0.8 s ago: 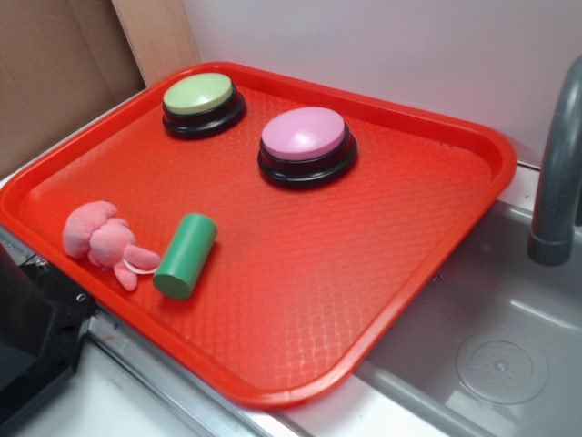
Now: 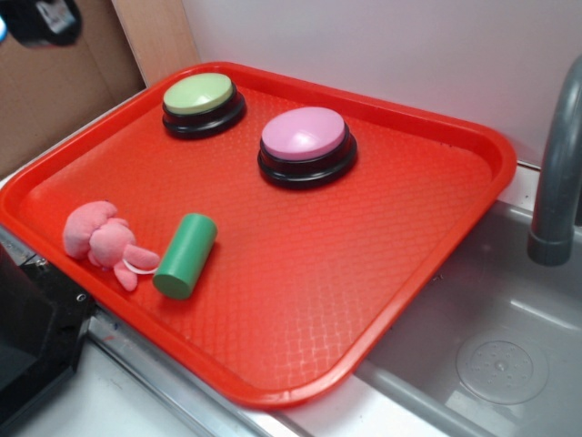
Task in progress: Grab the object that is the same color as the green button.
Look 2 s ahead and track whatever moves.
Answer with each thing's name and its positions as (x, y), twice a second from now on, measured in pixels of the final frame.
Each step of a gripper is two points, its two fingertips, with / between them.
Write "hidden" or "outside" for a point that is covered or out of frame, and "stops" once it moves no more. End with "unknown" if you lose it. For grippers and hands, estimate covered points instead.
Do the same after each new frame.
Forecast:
green cylinder: (185, 256) (185, 256) (185, 256) (185, 256) (171, 186)
robot's right gripper: (9, 47)/(68, 42) (106, 169)/(176, 161) (154, 241)/(222, 235) (177, 261)/(242, 259) (174, 208)/(219, 207)

